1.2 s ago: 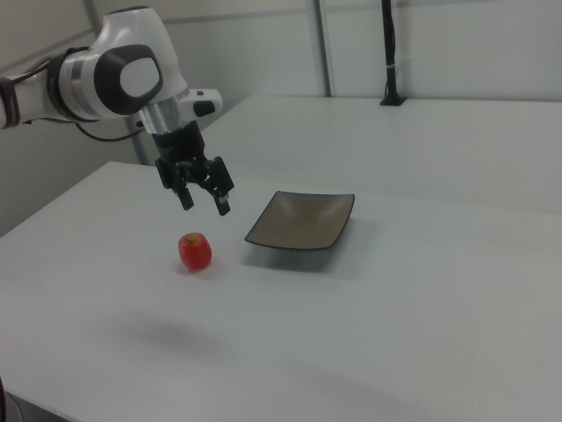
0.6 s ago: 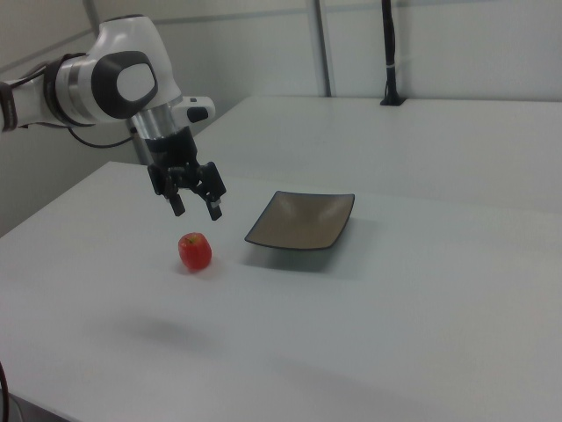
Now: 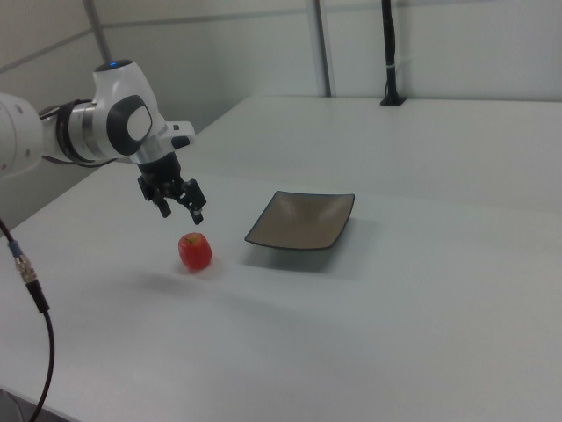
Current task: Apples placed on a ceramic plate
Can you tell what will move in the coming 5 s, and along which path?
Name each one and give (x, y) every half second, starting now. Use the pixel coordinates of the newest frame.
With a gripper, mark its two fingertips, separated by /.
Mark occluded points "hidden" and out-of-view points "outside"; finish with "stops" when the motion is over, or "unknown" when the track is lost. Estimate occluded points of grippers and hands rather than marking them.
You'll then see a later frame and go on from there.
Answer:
red apple: (195, 251) (196, 251) (197, 251) (203, 233) (240, 215) (285, 198) (294, 202) (296, 210) (297, 219) stops
gripper: (200, 222)/(170, 215) (201, 241)/(173, 237) (210, 250)/(187, 248) (213, 240)/(192, 238) (252, 205)/(233, 201) (302, 194)/(283, 187) (305, 216)/(286, 209) (306, 218)/(281, 209) (304, 214)/(279, 205) (277, 215)/(251, 211) (234, 201)/(204, 198)

